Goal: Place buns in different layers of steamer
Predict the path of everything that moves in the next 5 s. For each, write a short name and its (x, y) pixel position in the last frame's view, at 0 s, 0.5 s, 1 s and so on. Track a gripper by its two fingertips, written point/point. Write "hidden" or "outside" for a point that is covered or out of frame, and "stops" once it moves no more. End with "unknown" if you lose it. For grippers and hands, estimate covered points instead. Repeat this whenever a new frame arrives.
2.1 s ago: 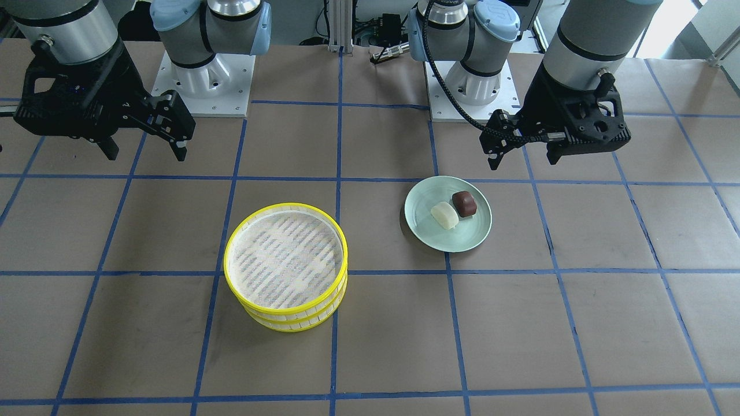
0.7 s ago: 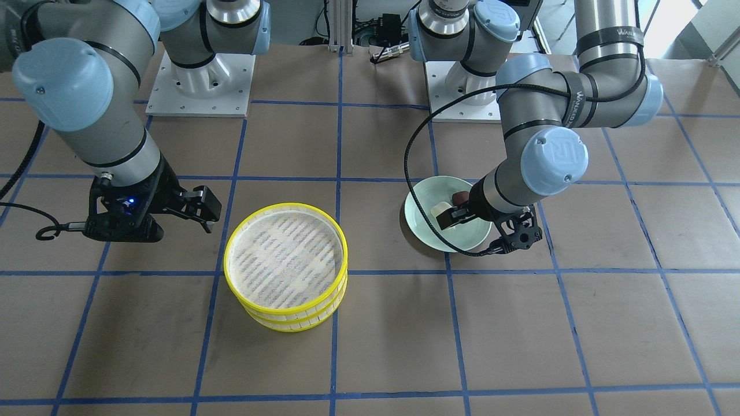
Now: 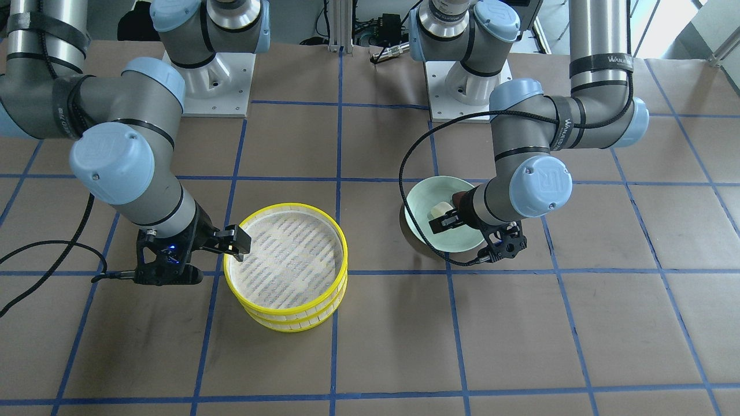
yellow-rimmed steamer layer: (286, 262) (286, 262) (286, 262) (286, 262) (286, 262) (285, 263) (284, 265) (274, 263) (233, 249) (189, 247) (143, 251)
white bun: (444, 215) (444, 215) (444, 215) (443, 215) (442, 214) (442, 214) (441, 214) (442, 213) (451, 212) (426, 220) (387, 231)
robot's left gripper: (466, 212)/(437, 224) (463, 206)/(434, 218) (460, 209)/(432, 222) (459, 211)/(432, 224) (460, 213)/(434, 226) (459, 214)/(432, 227) (456, 219)/(434, 230) (450, 224)/(445, 226) (459, 222)/(456, 223) (456, 229)/(453, 230) (408, 247)/(406, 248)
robot's right gripper: (240, 254)/(192, 255) (248, 260)/(202, 260) (250, 263)/(205, 263) (245, 265)/(213, 266) (242, 266)/(218, 266) (236, 266)/(223, 266) (231, 265)/(227, 266) (228, 258)/(224, 258) (195, 240)/(190, 240) (99, 247)/(93, 248) (52, 256)/(46, 257)

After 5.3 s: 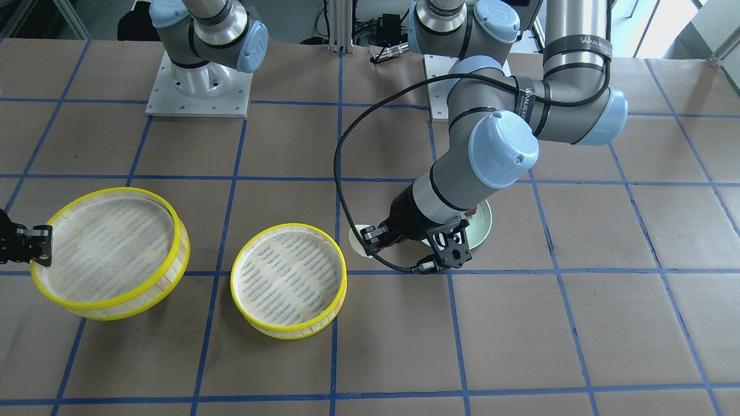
yellow-rimmed steamer layer: (112, 253) (112, 253) (112, 253) (112, 253) (112, 253) (114, 253) (117, 254) (132, 257) (187, 269) (223, 271) (258, 273)
white bun: (361, 239) (343, 259) (326, 280) (311, 297) (311, 297) (311, 297) (311, 297) (311, 297) (311, 297) hidden hidden
robot's left gripper: (371, 250)/(368, 251) (339, 265)/(336, 266) (317, 273)/(314, 274) (321, 271)/(299, 279) (382, 244)/(341, 257) (462, 219)/(420, 233) (480, 200)/(440, 212) (478, 193)/(439, 203) stops
robot's right gripper: (50, 258)/(45, 259) (52, 259)/(47, 260) (53, 260)/(48, 261) (53, 260)/(48, 261) (53, 259)/(48, 260) (55, 258)/(50, 259) (57, 257)/(52, 258) (67, 257)/(62, 258) (127, 265)/(122, 265) (203, 271)/(198, 271) (224, 271)/(219, 271)

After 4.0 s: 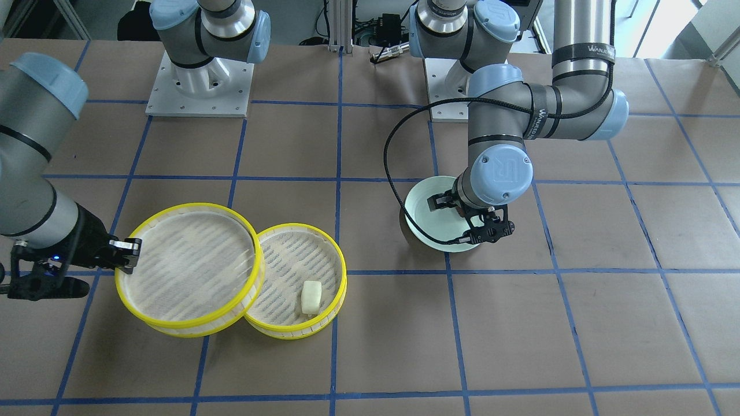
yellow-rimmed steamer layer: (190, 269) (225, 271) (260, 273) (281, 273) (282, 272) stops
robot's left gripper: (480, 192)/(442, 203) (477, 194)/(440, 205) (481, 196)/(444, 206) (483, 199)/(447, 209) (476, 202)/(449, 209) (477, 201)/(451, 208) (476, 199)/(450, 206) (468, 203)/(457, 206) (468, 213)/(463, 214) (476, 219)/(471, 220) (477, 221)/(473, 222)
robot's right gripper: (132, 265)/(127, 266) (206, 271)/(201, 271) (224, 271)/(219, 271) (228, 267)/(223, 267) (229, 266)/(225, 266) (229, 266)/(225, 266) (230, 265)/(226, 265) (231, 265)/(227, 265) (232, 265)/(227, 265) (237, 265)/(222, 264) (239, 264)/(193, 263)

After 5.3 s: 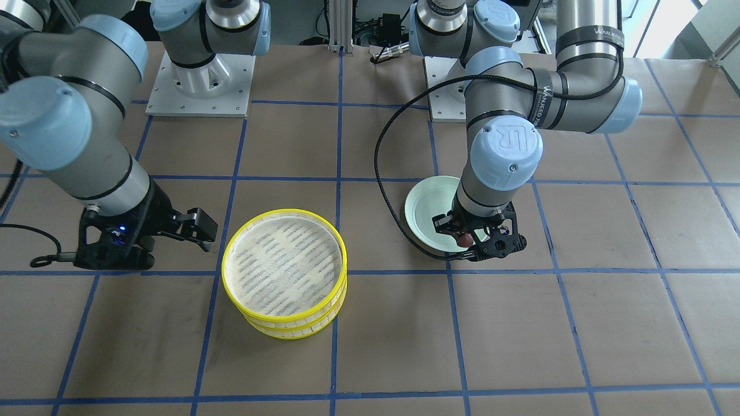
brown bun: (465, 237) (420, 244) (375, 252) (330, 259) (324, 264) stops
robot's left gripper: (464, 231)/(460, 232) (421, 247)/(417, 247) (369, 249)/(365, 249) (332, 256)/(328, 256) (312, 255)/(304, 256) (329, 247)/(285, 256) (321, 243)/(274, 251) (387, 237)/(339, 245) (490, 218)/(442, 231) (535, 197)/(486, 210) (530, 179)/(478, 187)
robot's right gripper: (207, 244)/(155, 244) (162, 179)/(103, 177) (174, 165)/(113, 164) (177, 167)/(117, 167) (177, 168)/(117, 167) (177, 168)/(117, 168) (178, 169)/(118, 169) (178, 169)/(118, 168) (180, 167)/(120, 167) (187, 165)/(128, 164) (187, 165)/(128, 164)

